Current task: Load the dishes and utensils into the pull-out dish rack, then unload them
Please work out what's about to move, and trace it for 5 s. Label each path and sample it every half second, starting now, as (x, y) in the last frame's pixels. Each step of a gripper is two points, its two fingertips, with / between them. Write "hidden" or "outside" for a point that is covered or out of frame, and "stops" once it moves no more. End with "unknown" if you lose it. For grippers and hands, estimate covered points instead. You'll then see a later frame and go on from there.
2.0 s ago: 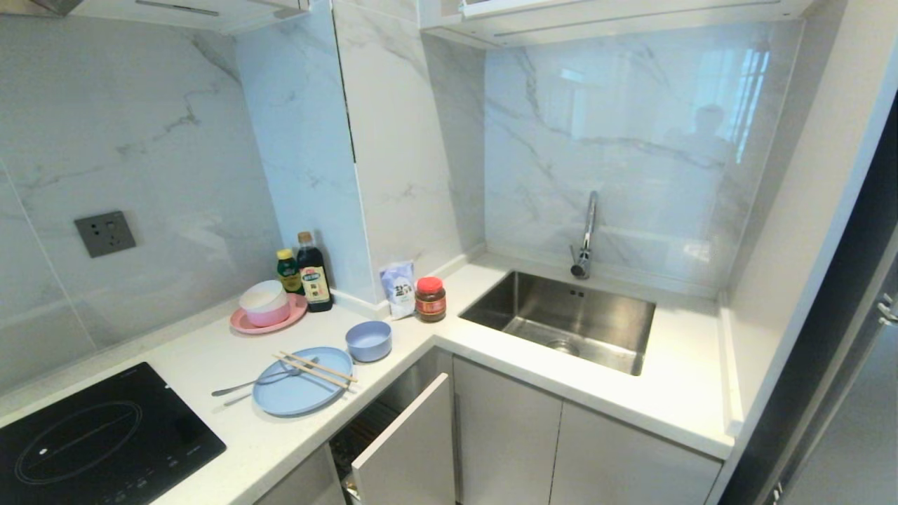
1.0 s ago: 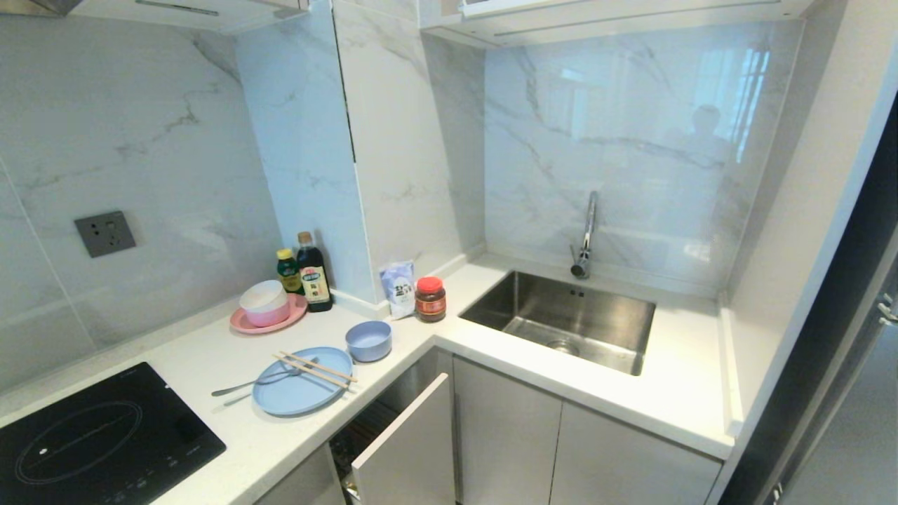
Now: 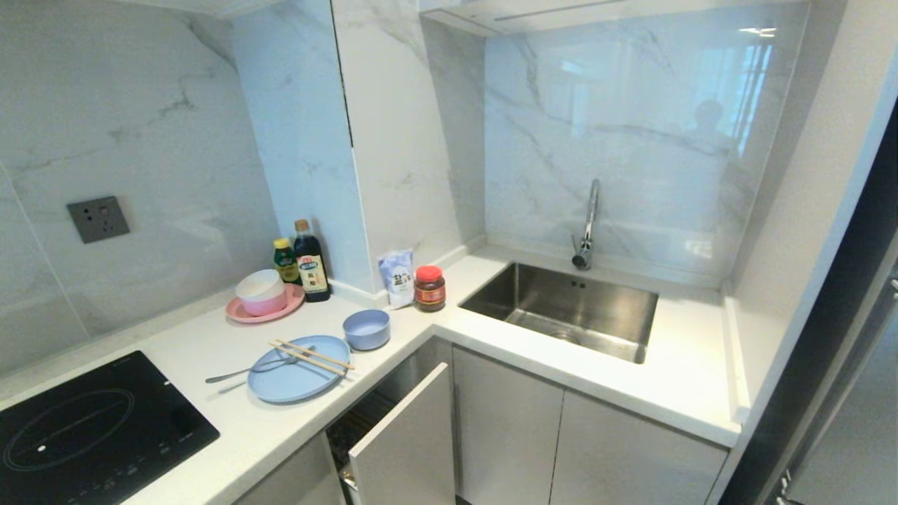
pull-out dish rack drawer: (391, 446) (391, 440) (389, 429) (386, 417) (383, 403) (382, 396) stops
blue bowl: (366, 330) (365, 317) (361, 296) (357, 274) (352, 248) (351, 237) stops
blue plate: (299, 369) (296, 355) (288, 332) (281, 308) (273, 279) (269, 267) stops
wooden chopsticks: (312, 358) (308, 344) (302, 321) (296, 297) (289, 268) (285, 255) stops
metal fork: (261, 366) (256, 352) (248, 329) (239, 304) (228, 276) (223, 262) stops

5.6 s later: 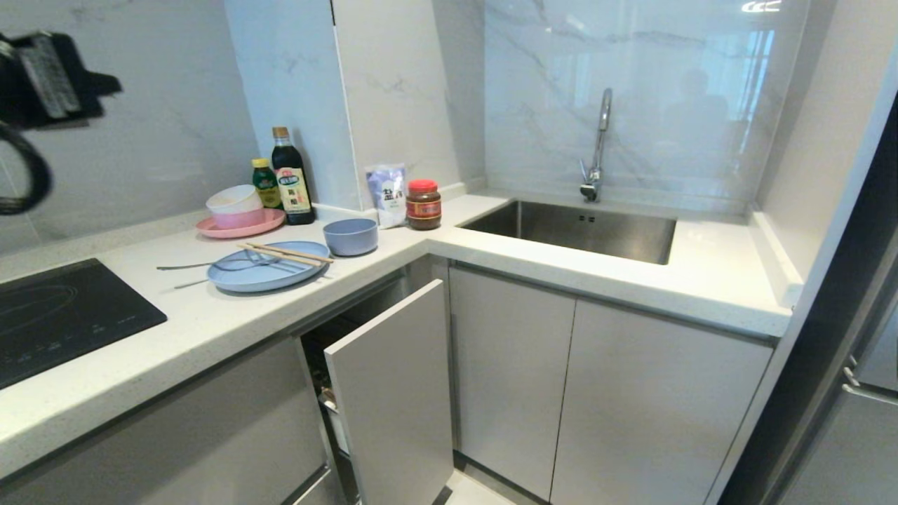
pull-out dish rack drawer: (382, 396) (382, 396) (382, 396) (382, 396) (382, 396) (382, 396) (388, 398) (402, 403) (412, 408) (420, 411) (431, 416)
robot's left gripper: (122, 83)/(124, 83) (306, 218)/(307, 218) (336, 269)/(337, 269) (352, 292)/(353, 292) (361, 308)/(362, 308) (366, 317)/(367, 317) (379, 325)/(380, 325) (395, 336)/(396, 336) (415, 347)/(416, 347) (432, 364)/(433, 364) (453, 377)/(454, 378)

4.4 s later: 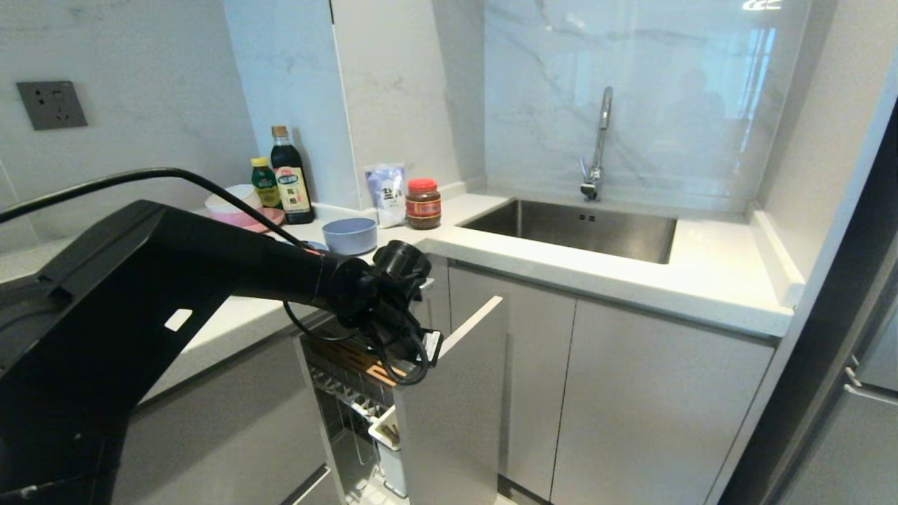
pull-out dish rack drawer: (418, 410) (429, 415) (439, 420) (447, 424) stops
robot's left gripper: (429, 360)/(430, 360) (449, 375)/(450, 375) (467, 389)/(468, 389) (478, 404)/(480, 405) (481, 406)/(483, 406) (462, 389)/(463, 389) (420, 324)/(421, 324) (366, 246)/(367, 246) (169, 178)/(170, 178) outside outside

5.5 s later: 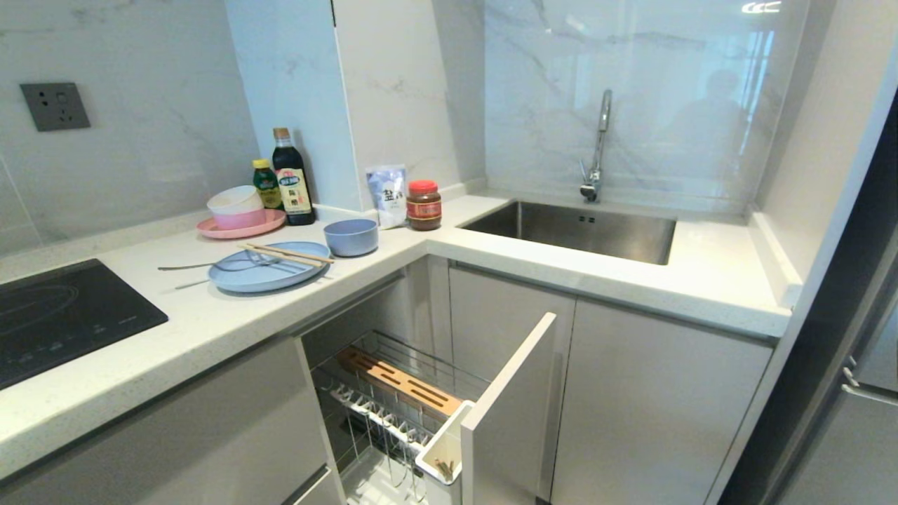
pull-out dish rack drawer: (448, 425) (448, 425) (448, 425) (446, 415) (441, 402) (437, 391) (433, 381) stops
blue bowl: (351, 237) (351, 237) (351, 237) (340, 218) (323, 192) (301, 165) (276, 140) (269, 133) stops
blue plate: (269, 267) (269, 267) (269, 267) (251, 252) (222, 234) (186, 217) (145, 202) (135, 198) stops
wooden chopsticks: (285, 255) (285, 255) (285, 255) (269, 239) (243, 219) (209, 199) (173, 181) (163, 177) stops
metal fork: (223, 262) (223, 262) (223, 262) (200, 248) (166, 229) (127, 210) (90, 194) (80, 189) stops

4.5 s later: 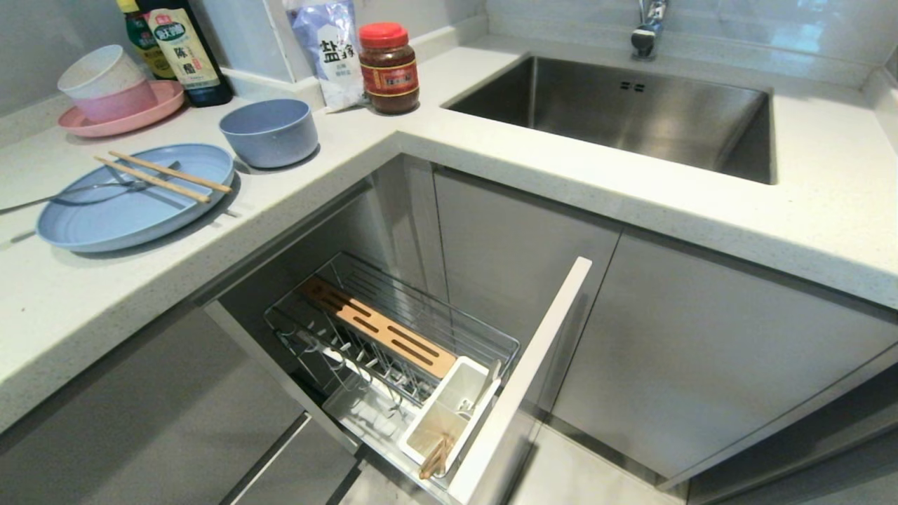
blue bowl: (269, 133) (269, 133) (269, 133) (269, 133) (269, 133) (269, 133) (269, 133) (267, 135) (263, 137) (258, 139) (248, 104)
blue plate: (135, 198) (135, 198) (135, 198) (135, 198) (135, 198) (135, 198) (135, 198) (128, 200) (118, 204) stops
wooden chopsticks: (163, 177) (163, 177) (163, 177) (163, 177) (163, 177) (163, 177) (163, 177) (158, 178) (150, 180) stops
robot's left gripper: outside outside (215, 54)/(217, 54) (277, 101)/(279, 101) (259, 99)/(300, 101) (250, 102)/(316, 106) (265, 114)/(336, 121) (278, 119)/(338, 125) (306, 122)/(309, 123) (303, 119)/(305, 119) (283, 79)/(285, 78)

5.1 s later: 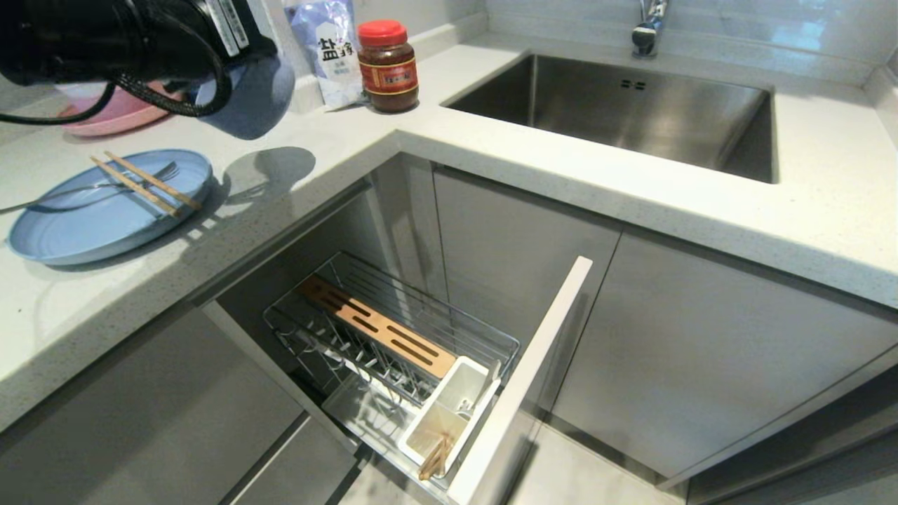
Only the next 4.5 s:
blue bowl: (246, 93) (279, 70) (347, 181) (398, 252) (422, 270) (435, 287) (440, 298) (441, 300) (442, 307) (443, 311)
robot's left gripper: (276, 44)/(278, 44) outside (372, 113)/(373, 112) (421, 213)/(422, 212) (428, 217)/(429, 215) (447, 257)/(448, 256) (449, 271)/(450, 270) (445, 267)/(445, 266) (445, 279)/(446, 278) (448, 286)/(448, 286)

